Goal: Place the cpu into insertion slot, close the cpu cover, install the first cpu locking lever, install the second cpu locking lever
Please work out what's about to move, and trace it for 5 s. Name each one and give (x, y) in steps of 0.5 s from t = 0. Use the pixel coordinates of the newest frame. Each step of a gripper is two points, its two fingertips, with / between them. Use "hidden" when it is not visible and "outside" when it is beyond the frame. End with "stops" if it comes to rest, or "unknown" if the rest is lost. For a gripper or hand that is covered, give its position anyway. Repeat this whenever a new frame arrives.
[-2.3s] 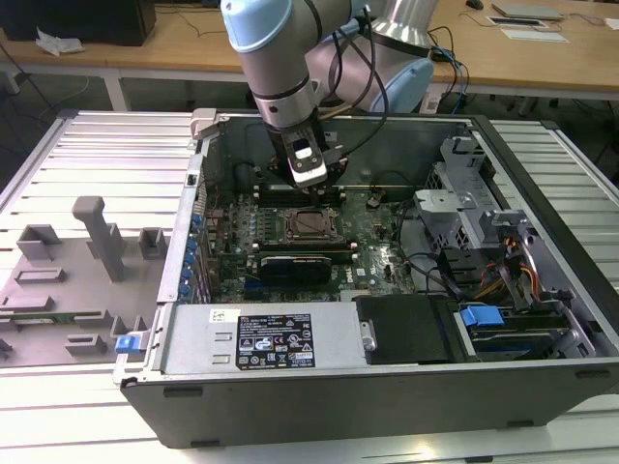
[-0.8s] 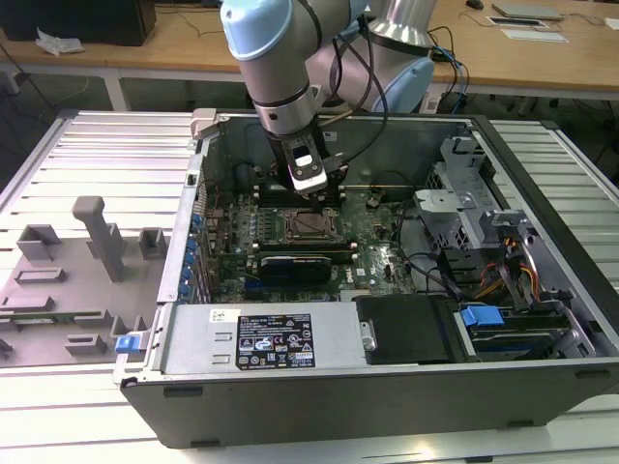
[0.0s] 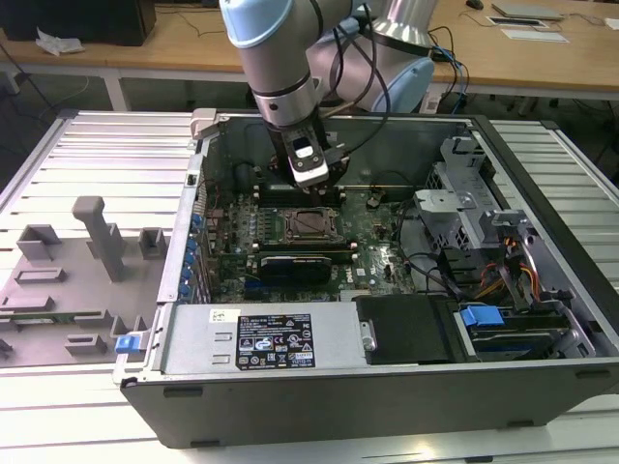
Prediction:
gripper: (320, 202)/(320, 202) (320, 200)/(320, 200) (315, 201)/(315, 201) (307, 203)/(307, 203) (307, 206)/(307, 206) (307, 211)/(307, 211) (307, 217)/(307, 217) (306, 218)/(306, 218) (304, 219)/(304, 219) (307, 219)/(306, 219) (310, 219)/(309, 219)

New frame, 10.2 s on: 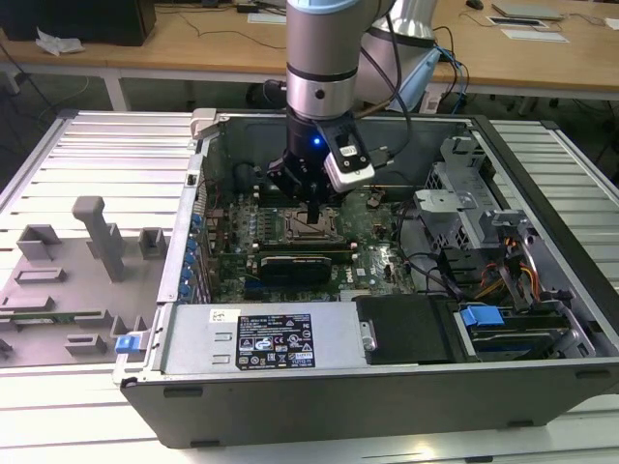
gripper: (313, 220)/(313, 220) (314, 225)/(313, 225) (313, 226)/(312, 226) (310, 226)/(310, 226) (306, 226)/(306, 226) (305, 228)/(305, 228) (303, 230)/(302, 230) (301, 231)/(300, 231) (299, 232)/(298, 232) (295, 233)/(295, 233) (293, 233)/(293, 233)

